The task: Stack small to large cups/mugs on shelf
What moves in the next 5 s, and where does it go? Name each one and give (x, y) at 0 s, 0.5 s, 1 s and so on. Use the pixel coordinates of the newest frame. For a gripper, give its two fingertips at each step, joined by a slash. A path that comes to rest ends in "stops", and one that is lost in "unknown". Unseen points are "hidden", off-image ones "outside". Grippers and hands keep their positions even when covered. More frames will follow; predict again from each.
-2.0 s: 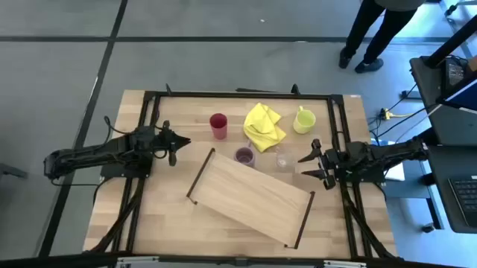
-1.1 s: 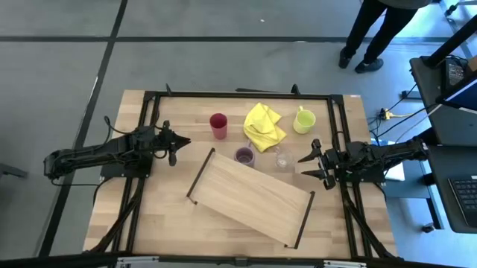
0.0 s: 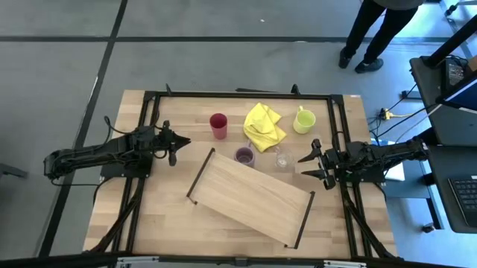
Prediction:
robot's left gripper: (191, 141)/(192, 142) (191, 141)/(192, 142) (191, 141)/(192, 142) (191, 141)/(192, 142) (191, 141)/(192, 142) (191, 141)/(192, 142) (191, 141)/(192, 142) (192, 136)/(193, 137) (191, 128)/(191, 129) (189, 114)/(189, 115) (209, 102)/(209, 104)

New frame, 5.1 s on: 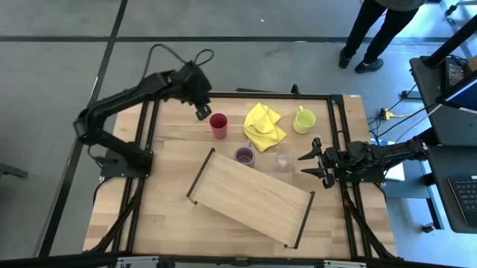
pink plastic cup: (218, 126) (218, 126) (218, 126) (218, 126) (218, 126) (217, 127) (224, 134) (227, 148) (221, 170) stops
robot's left gripper: (209, 101)/(210, 103) (206, 108)/(209, 112) (213, 112)/(217, 117) (215, 114)/(218, 118) (212, 116)/(214, 119) (214, 115)/(214, 115) (218, 111)/(218, 111) (219, 143)/(219, 143) (213, 162)/(213, 162) (210, 160)/(211, 160) (210, 159)/(211, 161)

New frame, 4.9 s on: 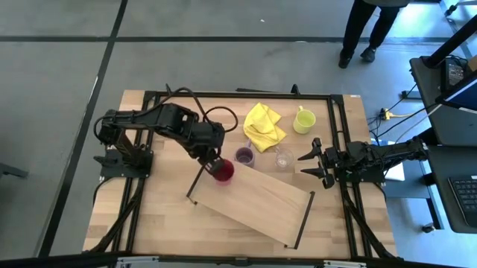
robot's left gripper: (210, 159)/(211, 161) (219, 142)/(221, 144) (227, 116)/(229, 118) (231, 104)/(232, 105) (235, 98)/(236, 100) (244, 101)/(245, 102) (237, 113)/(238, 115) (237, 128)/(237, 131) (239, 136)/(241, 143) (240, 145)/(242, 152) (240, 144)/(241, 150)
robot's right gripper: (300, 171)/(298, 160) (300, 171)/(298, 160) (300, 171)/(298, 160) (321, 144)/(317, 135) (328, 131)/(323, 123) (331, 130)/(325, 122) (329, 133)/(323, 126) (324, 135)/(319, 128) (322, 137)/(318, 129) stops

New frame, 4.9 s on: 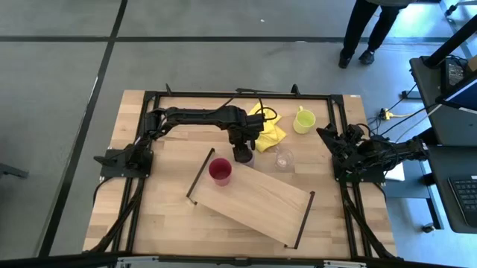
purple ribbed mug: (244, 156) (245, 154) (248, 139) (253, 141) (255, 158) (258, 163) (259, 171) (255, 185) (246, 200) (241, 206) (235, 215)
robot's left gripper: (240, 145)/(241, 151) (241, 146)/(241, 147) (245, 127)/(245, 128) (248, 128)/(248, 128) (249, 143)/(249, 144) (252, 147)/(252, 148) (248, 159)/(249, 160) (246, 169)/(247, 170) (239, 183)/(239, 184) (231, 189)/(231, 191) (223, 200)/(224, 201)
robot's right gripper: (321, 137)/(316, 130) (321, 137)/(316, 130) (321, 137)/(316, 130) (328, 119)/(326, 113) (326, 112)/(332, 105) (334, 101)/(342, 94) (326, 94)/(334, 91) (320, 93)/(328, 91) (318, 95)/(325, 93) (293, 121)/(299, 118) (291, 127)/(296, 124)

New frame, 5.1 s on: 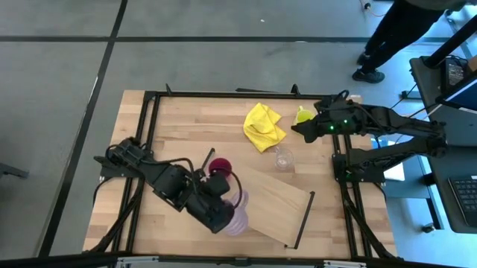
purple ribbed mug: (234, 217) (235, 215) (235, 213) (236, 211) (237, 209) (237, 207) stops
robot's left gripper: (222, 201)/(223, 202) (222, 201)/(223, 202) (222, 199)/(223, 200) (223, 198)/(224, 199) (223, 194)/(224, 196) (225, 194)/(226, 195) (226, 192)/(227, 193) (228, 192)/(230, 194) (230, 193)/(233, 196) (232, 194)/(234, 197) (227, 198)/(230, 201)
robot's right gripper: (291, 129)/(296, 126) (287, 145)/(292, 141) (267, 162)/(271, 158) (258, 170)/(261, 166) (257, 169)/(260, 165) (258, 170)/(261, 166) (258, 170)/(261, 166) (258, 170)/(261, 166) (259, 171)/(261, 166) stops

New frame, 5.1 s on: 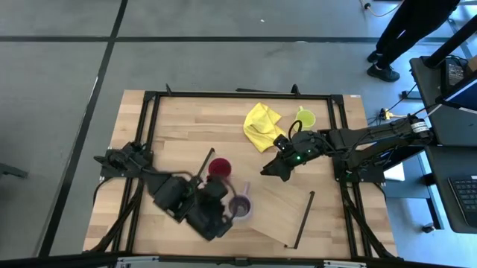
robot's left gripper: (222, 202)/(224, 206) (218, 187)/(220, 189) (193, 183)/(193, 183) (194, 174)/(194, 174) (195, 173)/(195, 173) (195, 172)/(195, 172) (196, 172)/(196, 172) (196, 172)/(196, 172) (207, 198)/(207, 198) (223, 220)/(223, 220) (233, 218)/(233, 218)
robot's right gripper: (261, 174)/(263, 169) (257, 163)/(258, 161) (255, 157)/(255, 157) (239, 157)/(239, 157) (232, 163)/(232, 163) (229, 169)/(229, 169) (229, 174)/(229, 174) (230, 178)/(230, 178) (230, 174)/(230, 174) (227, 150)/(227, 150) (230, 142)/(230, 142)

